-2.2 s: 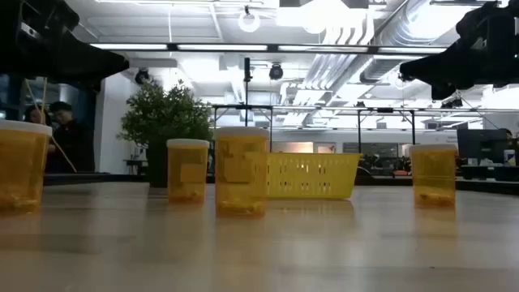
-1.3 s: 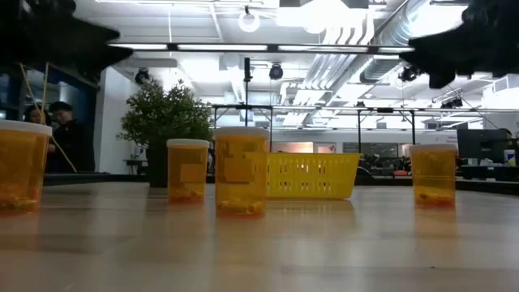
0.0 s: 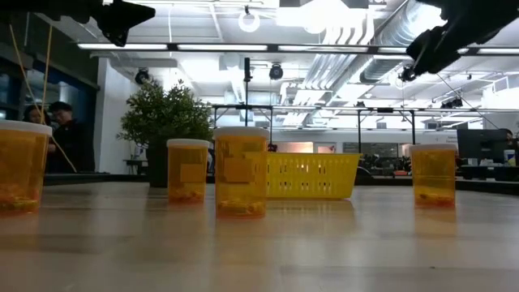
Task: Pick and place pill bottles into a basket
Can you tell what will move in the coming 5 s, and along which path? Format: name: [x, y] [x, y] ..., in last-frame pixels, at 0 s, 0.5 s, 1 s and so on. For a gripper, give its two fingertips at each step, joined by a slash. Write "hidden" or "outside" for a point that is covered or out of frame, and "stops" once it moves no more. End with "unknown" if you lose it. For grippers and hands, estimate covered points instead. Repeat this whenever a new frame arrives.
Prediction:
amber pill bottle with white cap: [434, 175] [434, 175] [434, 175] [434, 175] [434, 175] [434, 175] [434, 175] [432, 171] [406, 159] [365, 144] [324, 129]
robot's right gripper: [436, 57]/[415, 74] [449, 84]/[420, 106] [442, 133]/[415, 140] [437, 131]/[409, 138] [444, 161]/[412, 162] [446, 177]/[414, 174] [444, 177]/[413, 174] [440, 176]/[417, 174] [403, 126]/[382, 128] [339, 81]/[327, 87] [314, 117]/[305, 119]

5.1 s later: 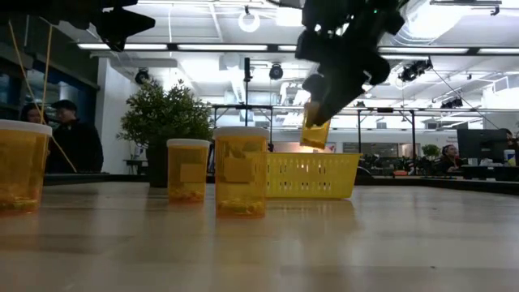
amber pill bottle with white cap: [316, 126] [320, 151] [323, 153] [324, 155] [323, 163] [321, 172] stops
robot's left gripper: [155, 24]/outside [155, 26]/[136, 1] [154, 28]/[136, 4] [154, 28]/[136, 4] [154, 28]/[136, 4] [154, 28]/[136, 4] [153, 30]/[135, 6] [153, 33]/[134, 10] [153, 32]/[134, 9] [152, 35]/[134, 12] [152, 37]/[133, 14]
robot's right gripper: [314, 126]/[306, 128] [320, 151]/[311, 152] [321, 152]/[312, 153] [322, 152]/[313, 153] [324, 152]/[314, 154] [323, 147]/[312, 149] [322, 65]/[312, 81] outside/[403, 24] [461, 22]/[428, 56] outside outside

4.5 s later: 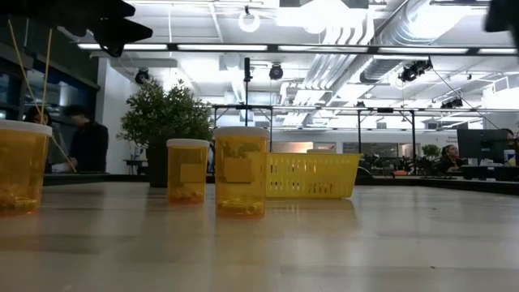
amber pill bottle with white cap: hidden hidden hidden hidden hidden hidden hidden [471, 121] [341, 102] [303, 105] [318, 133]
robot's right gripper: outside outside outside outside outside outside outside [465, 105]/[455, 117] [336, 101]/[337, 109] [303, 101]/[304, 109] [324, 134]/[321, 138]

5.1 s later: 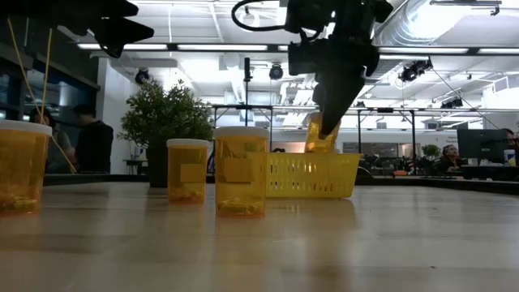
amber pill bottle with white cap: [321, 172] [321, 172] [321, 172] [321, 172] [321, 172] [322, 172] [308, 170] [295, 171] [289, 172] stops
amber pill bottle with white cap: [322, 139] [327, 139] [328, 139] [328, 145] [328, 149] [332, 150] [337, 157] [332, 166] [328, 171] stops
robot's right gripper: [324, 134]/[321, 139] [332, 132]/[327, 139] [333, 134]/[328, 140] [333, 147]/[328, 151] [332, 147]/[327, 151] [337, 147]/[332, 152] [339, 148]/[333, 153] [339, 148]/[333, 153] [329, 115]/[326, 122] outside/[307, 15] [321, 9]/[316, 23]

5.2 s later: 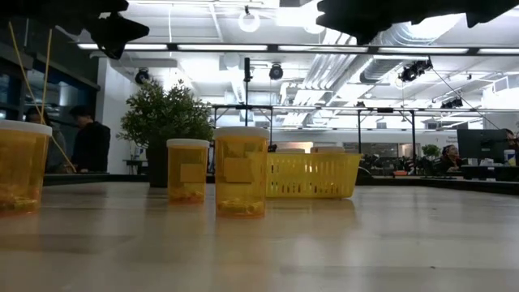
robot's left gripper: [149, 33]/[127, 6] [154, 23]/[131, 10] [160, 47]/[140, 33] [129, 93]/[98, 63] [86, 116]/[40, 91] [48, 130]/outside [45, 138]/outside [41, 155]/outside [43, 158]/outside [24, 160]/outside [31, 161]/outside
robot's right gripper: [317, 7]/[315, 19] [315, 19]/[316, 26] [315, 24]/[318, 29] [316, 31]/[318, 35] [317, 34]/[320, 37] stops

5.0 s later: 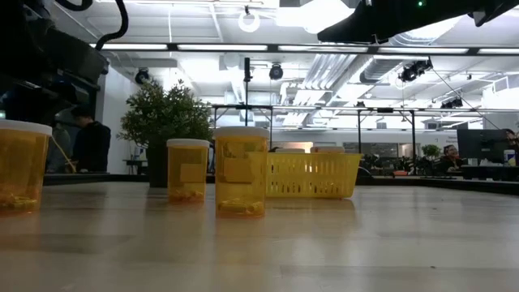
amber pill bottle with white cap: hidden hidden [28, 141] [93, 105] [191, 69] [243, 82] [265, 109] [277, 144] [288, 181] stops
robot's left gripper: [31, 161]/outside [35, 160]/outside [40, 146]/outside [109, 78]/[82, 66] [203, 65]/[195, 51] [247, 87]/[240, 76] [271, 110]/[264, 103] [279, 117]/[273, 113] [249, 109]/[244, 103] [230, 64]/[226, 53] [204, 35]/[199, 24]
robot's right gripper: [317, 36]/[320, 38] [317, 37]/[320, 38] [318, 41]/[321, 44] [321, 50]/[323, 54] [322, 31]/[326, 33] [328, 23]/[333, 26] [330, 26]/[334, 28] [330, 29]/[335, 30] [330, 31]/[335, 32] [330, 28]/[332, 32] [310, 44]/[304, 49]

